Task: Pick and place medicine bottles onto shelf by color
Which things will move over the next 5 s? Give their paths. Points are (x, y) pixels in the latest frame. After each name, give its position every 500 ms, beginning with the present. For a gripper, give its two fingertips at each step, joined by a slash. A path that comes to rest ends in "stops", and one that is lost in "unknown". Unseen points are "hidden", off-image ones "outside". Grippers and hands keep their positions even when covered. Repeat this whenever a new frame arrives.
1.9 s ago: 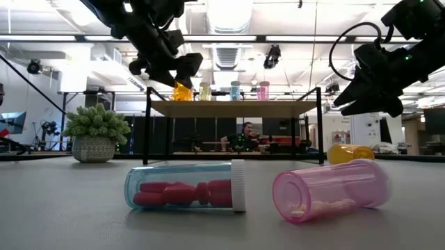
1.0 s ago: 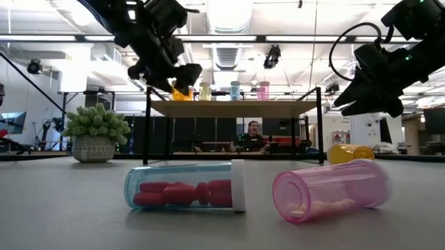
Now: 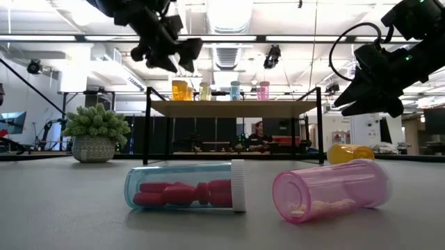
robot's left gripper: (177, 70)/(191, 70) (213, 24)/(220, 4) outside outside outside outside outside outside outside outside (96, 92)/(97, 82)

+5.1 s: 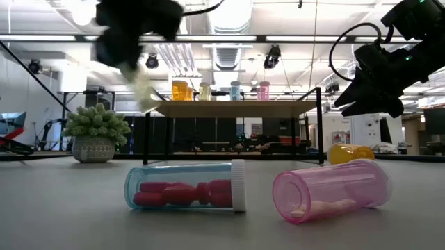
pale yellow pill bottle: (138, 86) (185, 77) (212, 70) (203, 70) (189, 79) (176, 102) (174, 125) (178, 140) (182, 143) (177, 146) (177, 148)
robot's left gripper: (127, 81)/(131, 70) (194, 62)/(199, 54) (207, 66)/(212, 59) (197, 65)/(200, 60) (182, 72)/(184, 68) (166, 92)/(170, 90) (165, 119)/(172, 119) (171, 131)/(178, 130) (174, 132)/(181, 132) (166, 138)/(174, 138) (173, 141)/(181, 141)

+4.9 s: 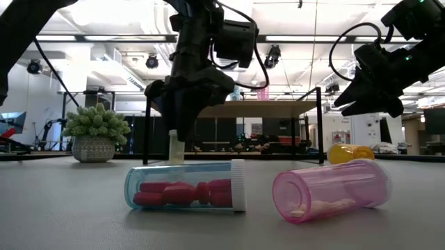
pale yellow pill bottle: (177, 148) (179, 148) (182, 149) (186, 149) (202, 134) (204, 144) (204, 149) stops
robot's left gripper: (170, 141)/(178, 141) (177, 142)/(185, 142) (177, 142)/(185, 143) (182, 140)/(189, 142) (190, 125)/(199, 126) (201, 137)/(210, 137) (199, 143)/(208, 143) (199, 133)/(215, 132) (201, 109)/(218, 107) (198, 89)/(207, 77) (198, 97)/(203, 93)

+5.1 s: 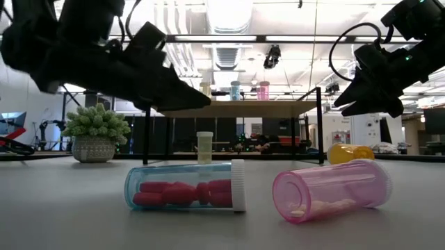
pale yellow pill bottle: (204, 149) (204, 149) (204, 149) (205, 149) (208, 149) (209, 149) (215, 134) (221, 91) (214, 75) (207, 86) (205, 90)
robot's left gripper: (202, 103)/(208, 100) (206, 114)/(215, 113) (201, 129)/(211, 129) (208, 142)/(219, 142) (212, 143)/(223, 142) (211, 148)/(220, 148) (215, 140)/(221, 139) (224, 79)/(230, 77) (213, 72)/(219, 71) (206, 82)/(212, 82) (204, 90)/(210, 90)

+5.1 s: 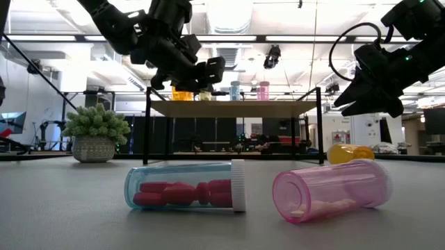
robot's left gripper: (203, 91)/(210, 90) (203, 93)/(209, 93) (202, 95)/(209, 95) (201, 96)/(210, 95) (199, 92)/(208, 92) (194, 85)/(204, 85) (197, 75)/(207, 74) (216, 48)/(224, 41) (229, 27)/(236, 17) (239, 12)/outside (244, 24)/outside

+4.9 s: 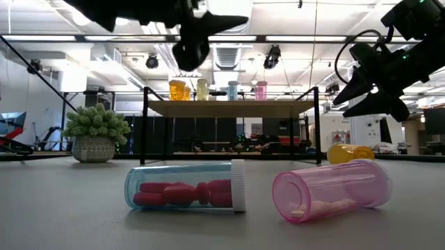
blue bottle with red pills: (186, 186) (186, 186) (186, 186) (186, 186) (186, 185) (188, 184) (213, 145) (255, 81) (251, 51) (228, 54) (229, 62)
robot's left gripper: (245, 16)/outside outside outside (236, 55)/(239, 2) (213, 111)/(213, 82) (210, 191)/(211, 191) (247, 164)/(252, 161) (266, 71)/(273, 70) (256, 46)/(265, 42) (222, 50)/(229, 46) (234, 67)/(241, 64)

